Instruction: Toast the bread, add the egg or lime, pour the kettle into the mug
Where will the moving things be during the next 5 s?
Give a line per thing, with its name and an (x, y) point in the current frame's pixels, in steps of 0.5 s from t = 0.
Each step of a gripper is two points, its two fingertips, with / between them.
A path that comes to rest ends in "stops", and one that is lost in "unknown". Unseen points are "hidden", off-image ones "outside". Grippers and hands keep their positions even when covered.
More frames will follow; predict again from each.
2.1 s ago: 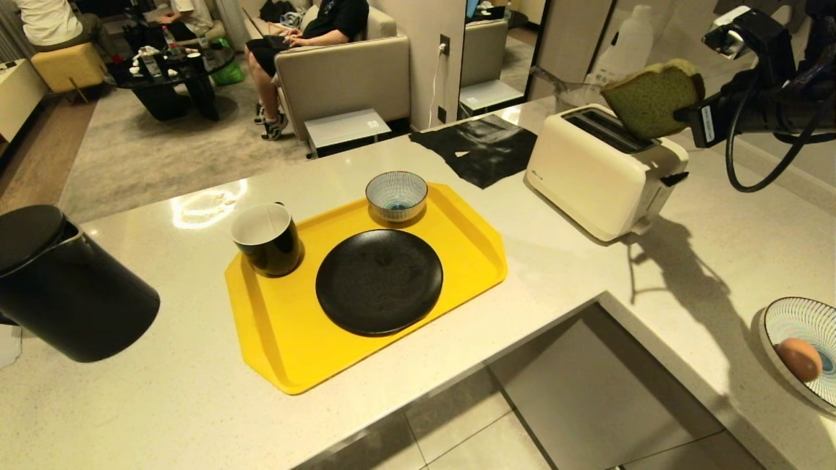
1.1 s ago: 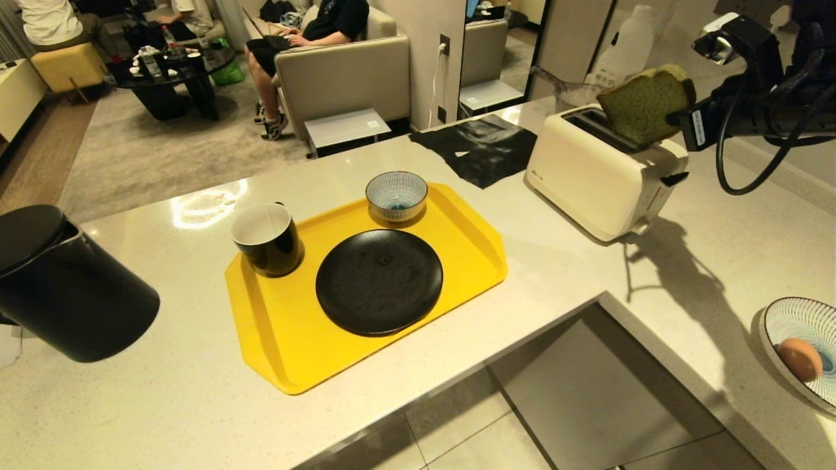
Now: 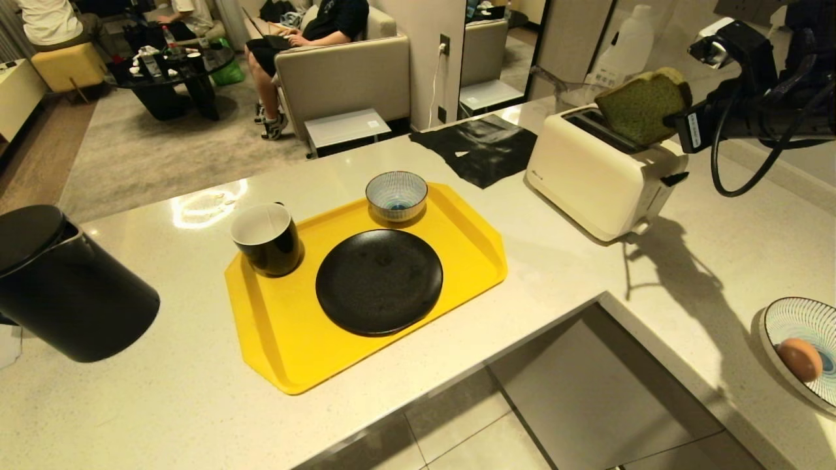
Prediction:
green bread slice: (644, 107) (644, 106) (641, 108) (635, 113) (629, 116) stops
robot's right gripper: (665, 118)/(667, 117) (669, 114)/(671, 113) (667, 117)/(669, 116) (655, 123)/(681, 110) (644, 127)/(690, 104) (633, 118)/(689, 91) (617, 111)/(676, 84) (596, 108)/(655, 83) (593, 93)/(655, 74) (580, 99)/(641, 83) (602, 81)/(667, 68)

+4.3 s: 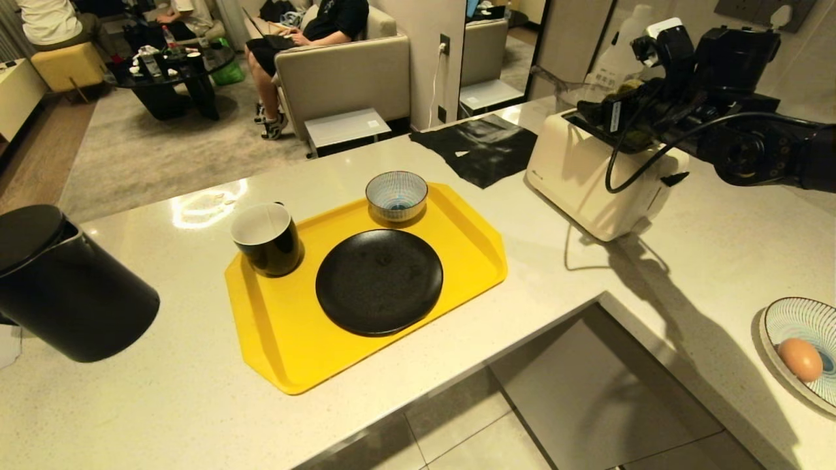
robot's right gripper: (580, 100)/(641, 84) (589, 89)/(652, 76) (625, 69)/(691, 61) (679, 62)/(748, 64) (730, 94)/(795, 107) (736, 101)/(791, 124) (730, 108)/(784, 131) (725, 113)/(778, 135) (717, 121)/(770, 142) (721, 122)/(778, 134) (752, 103)/(821, 98)

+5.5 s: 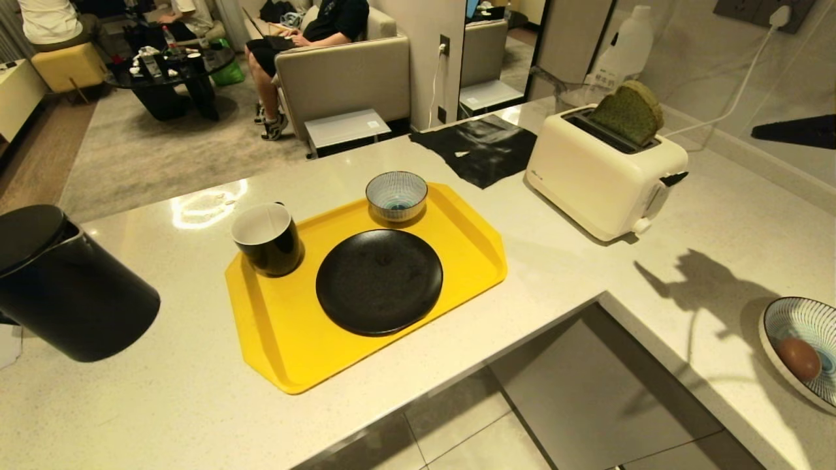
robot's right gripper: (755, 128)/(816, 125) (752, 137)/(813, 129) (749, 142)/(810, 134) (751, 142)/(812, 134) (762, 142)/(804, 137) (755, 146)/(808, 140) (748, 149)/(806, 144) (762, 149)/(791, 147) (756, 165)/(757, 165) (721, 145)/(722, 145) (708, 154)/(709, 154)

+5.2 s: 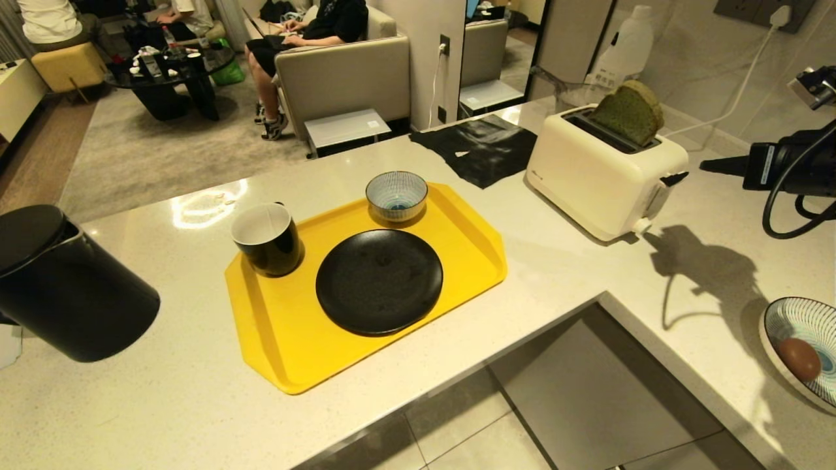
green bread slice: (627, 119) (627, 119) (627, 119) (627, 119) (627, 119) (627, 119) (627, 121) (624, 126) (621, 133) stops
black toaster lever: (674, 179) (674, 179) (674, 179) (674, 179) (674, 179) (673, 180) (671, 183) (667, 189) (662, 195) (659, 199) (657, 201)
robot's right gripper: (704, 163)/(704, 163) (697, 171)/(697, 171) (690, 168)/(691, 168) (685, 172)/(686, 172) (680, 172)/(681, 172) (674, 178)/(674, 178) (670, 176)/(670, 176) (666, 183)/(666, 183) (661, 191)/(662, 191) (657, 196)/(658, 196) (656, 198)/(656, 198)

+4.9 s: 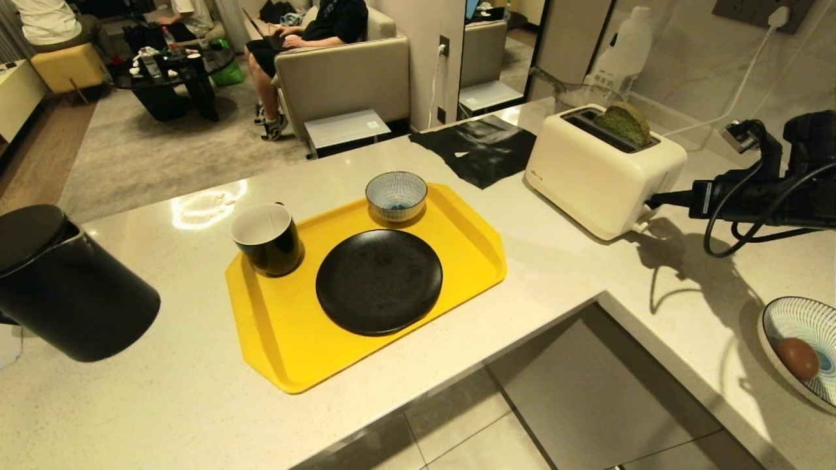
black toaster lever: (657, 201) (657, 201) (657, 201) (657, 201) (657, 201) (657, 201) (657, 201) (657, 201) (659, 199) (663, 193) (672, 182)
robot's right gripper: (656, 197)/(657, 197) (655, 199)/(656, 199) (655, 200)/(656, 200) (655, 199)/(656, 199) (655, 199)/(656, 199) (655, 199)/(656, 199) (656, 198)/(656, 198) (656, 198)/(656, 198) (657, 194)/(657, 194) (660, 188)/(661, 188) (686, 165)/(687, 165)

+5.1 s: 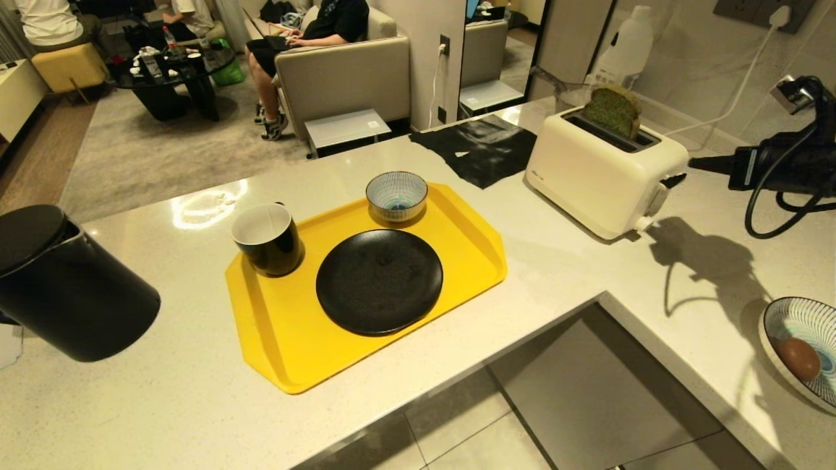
robot's right gripper: (692, 161)/(692, 161) (741, 114)/(742, 114) (791, 96)/(793, 96) (743, 91)/(781, 77) (677, 92)/(726, 71) (623, 103)/(675, 79) (610, 121)/(661, 98) (595, 111)/(649, 93) (591, 113)/(645, 95) (597, 113)/(652, 95) (602, 113)/(657, 95)

